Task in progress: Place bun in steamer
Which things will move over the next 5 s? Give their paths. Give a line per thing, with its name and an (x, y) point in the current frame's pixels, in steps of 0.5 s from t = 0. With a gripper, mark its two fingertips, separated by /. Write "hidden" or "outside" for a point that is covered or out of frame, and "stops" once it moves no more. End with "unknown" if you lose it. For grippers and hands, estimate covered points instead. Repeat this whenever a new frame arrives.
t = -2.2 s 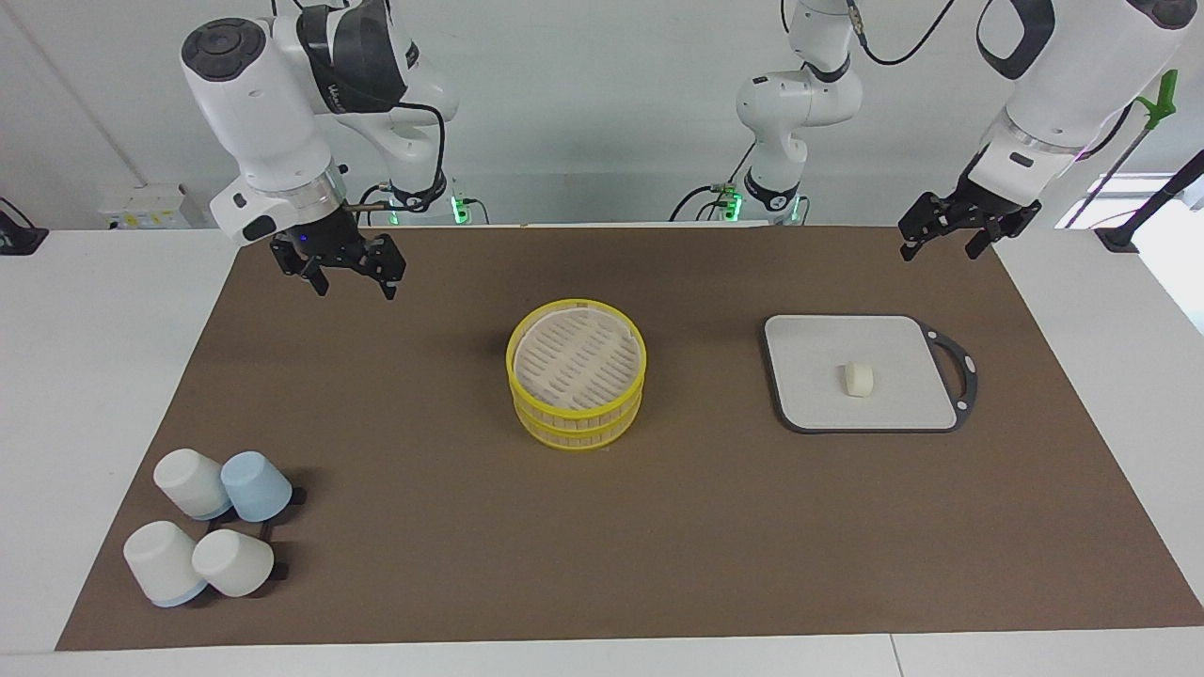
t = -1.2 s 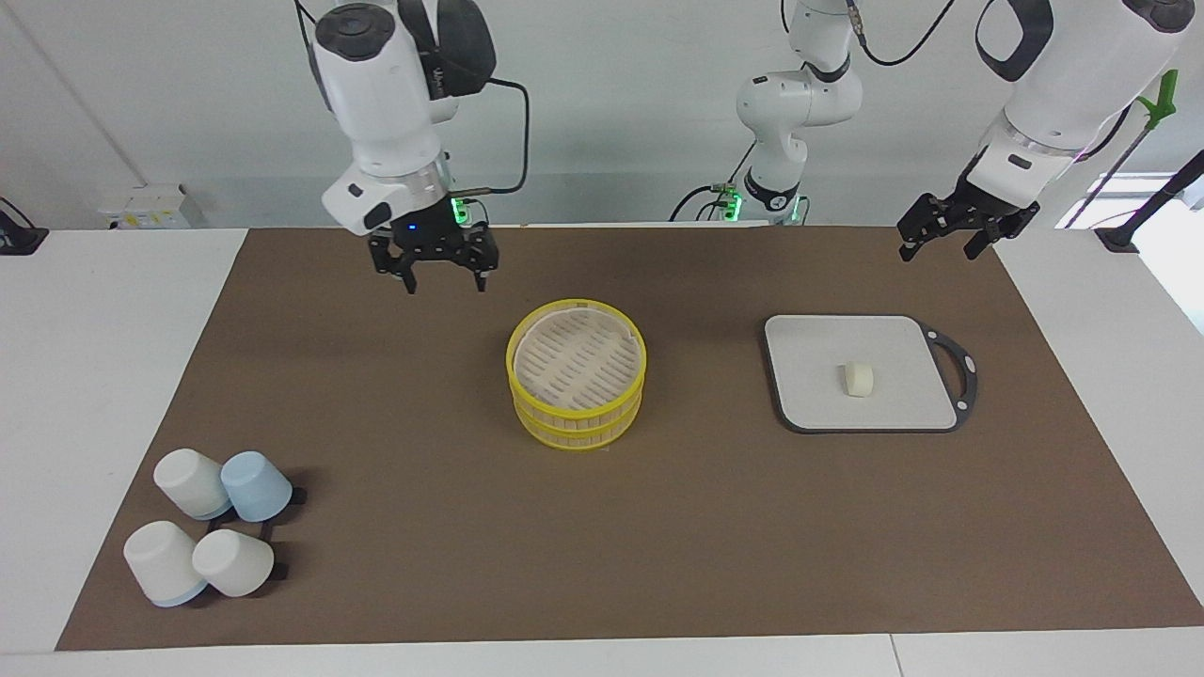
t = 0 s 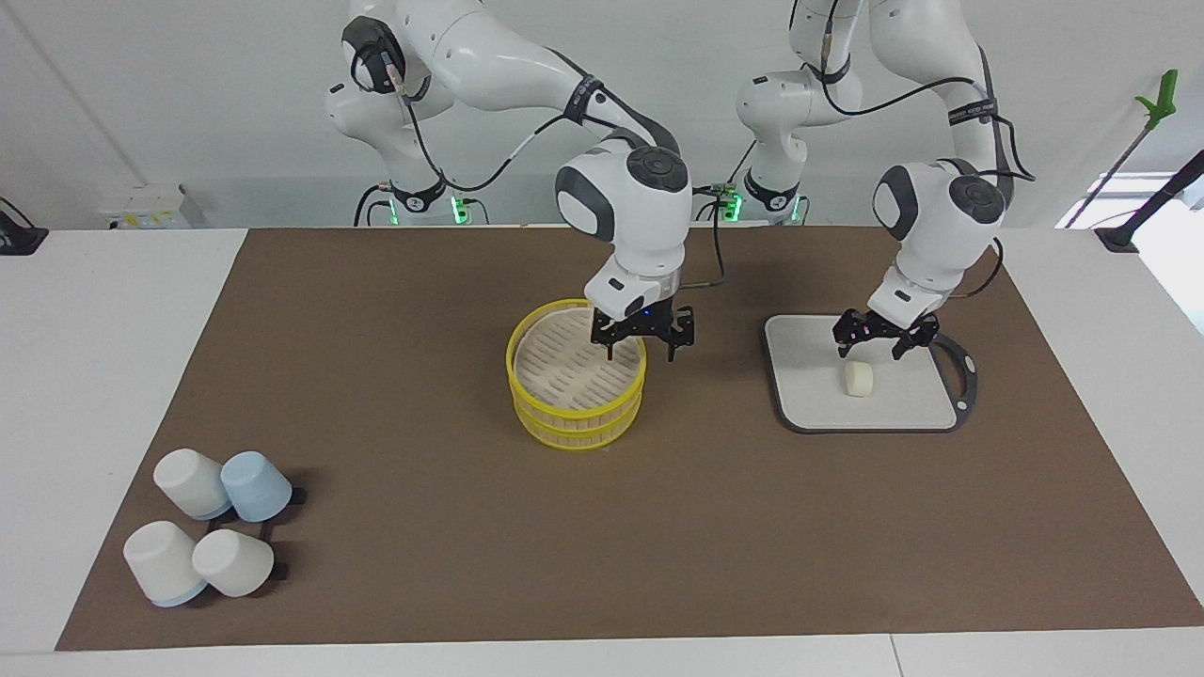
yellow-rimmed steamer lid: (576, 365) (576, 365) (576, 365) (575, 365) (566, 363) (553, 359) (461, 355) (348, 359) (276, 369) stops
small white bun: (858, 380) (858, 380) (858, 380) (858, 380) (857, 380) (856, 380) (831, 376) (769, 368) (640, 357) (578, 366) (578, 378)
robot's left gripper: (845, 355)/(894, 357) (835, 371)/(884, 372) (831, 381)/(880, 384) (831, 381)/(879, 384) (835, 382)/(870, 385) (839, 382)/(866, 384) (850, 383)/(862, 383) (755, 371)/(768, 370) (620, 350)/(633, 350) (567, 372)/(580, 372) (565, 379)/(593, 378)
robot's right gripper: (612, 358)/(667, 360) (611, 355)/(662, 355) (617, 357)/(652, 357) (616, 359)/(646, 358) (630, 359)/(642, 358) (619, 357)/(623, 357) (549, 335)/(555, 334) (426, 342)/(432, 341) (344, 345)/(350, 343) stops

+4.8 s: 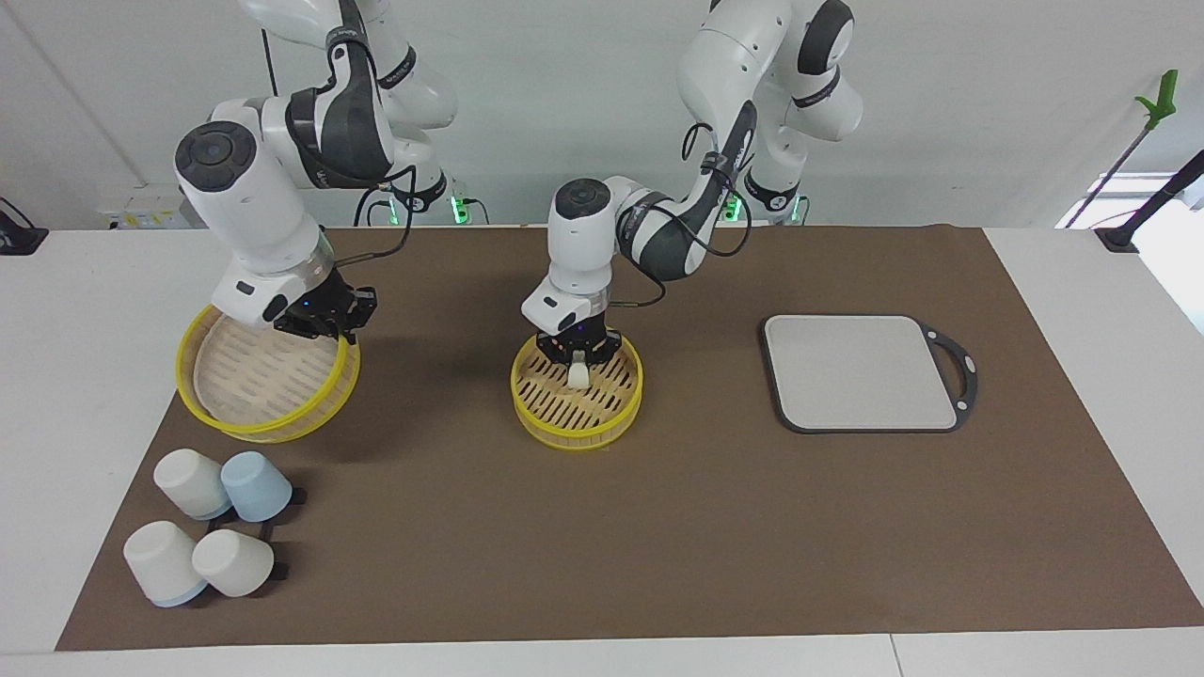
yellow-rimmed steamer lid: (267, 369) (271, 369) (306, 361) (407, 339) (517, 340) (564, 361) (580, 358) stops
robot's left gripper: (570, 377)/(584, 377) (557, 377)/(604, 376) (605, 367)/(661, 362) (771, 336)/(831, 330) (892, 300)/(954, 294) (902, 288)/(963, 283) (905, 278)/(966, 275) (899, 267)/(959, 265) stops
robot's right gripper: (345, 342)/(351, 341) (348, 342)/(354, 341) (373, 337)/(379, 336) (473, 319)/(478, 318) (606, 327)/(612, 327) (630, 357)/(636, 357) (643, 354)/(648, 353) (633, 358)/(639, 358) (634, 359)/(640, 359) (639, 361)/(647, 361) (635, 363)/(654, 362)

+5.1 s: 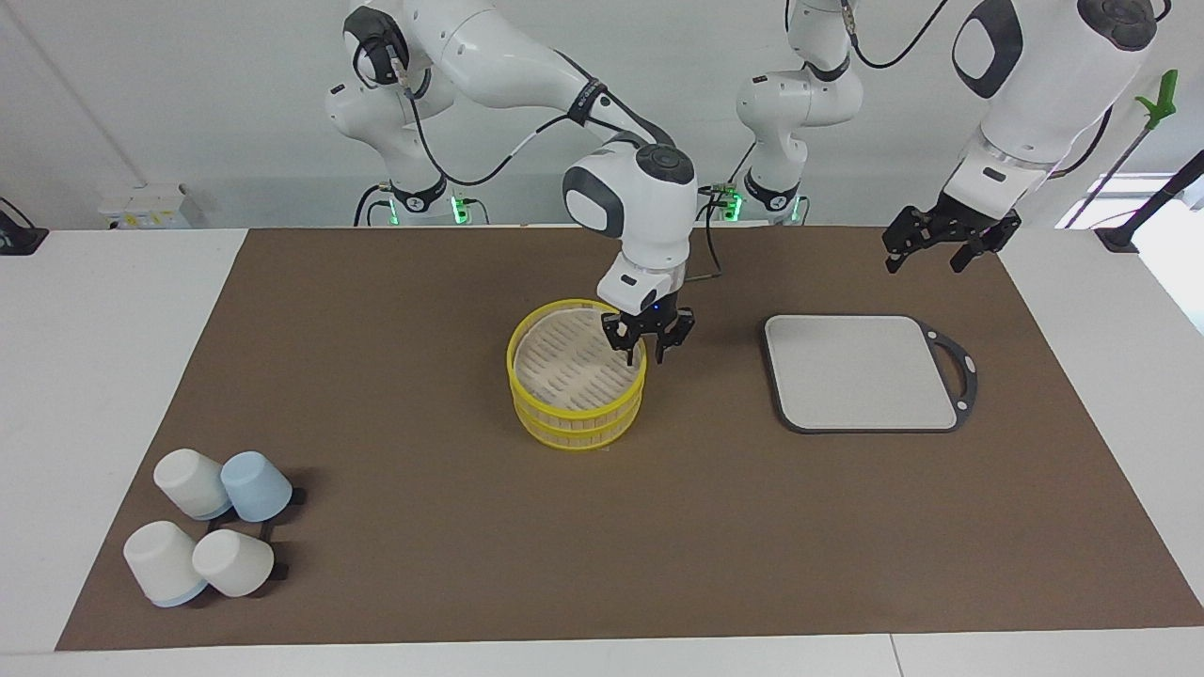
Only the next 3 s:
robot's right gripper: (629, 365)/(656, 363) (512, 367)/(573, 372) (346, 336)/(412, 344) (326, 292)/(389, 297) (323, 289)/(385, 290) stops

